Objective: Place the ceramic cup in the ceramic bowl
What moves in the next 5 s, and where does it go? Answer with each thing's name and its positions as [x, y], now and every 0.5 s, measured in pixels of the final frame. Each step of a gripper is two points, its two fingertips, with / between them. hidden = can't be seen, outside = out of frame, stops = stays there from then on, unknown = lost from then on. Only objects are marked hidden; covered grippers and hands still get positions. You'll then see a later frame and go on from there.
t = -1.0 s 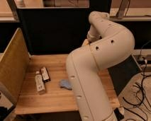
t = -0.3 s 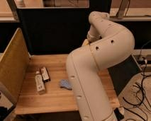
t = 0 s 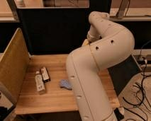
robot gripper: [81, 54]/[92, 56] [81, 54]/[92, 56] [82, 56]/[94, 59] [84, 59]/[97, 62] [86, 65]/[99, 68] [86, 71]/[99, 73] [85, 74]/[98, 77] [85, 77]/[98, 80] [85, 80]/[97, 82] [86, 80]/[96, 82] [88, 81]/[95, 82]

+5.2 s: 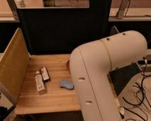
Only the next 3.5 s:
robot gripper: [89, 81]/[94, 82] [89, 72]/[94, 73] [84, 63]/[89, 65] [76, 63]/[82, 64] [76, 64]/[81, 65] [75, 64]/[81, 66] [73, 64]/[83, 66] [72, 64]/[84, 66]

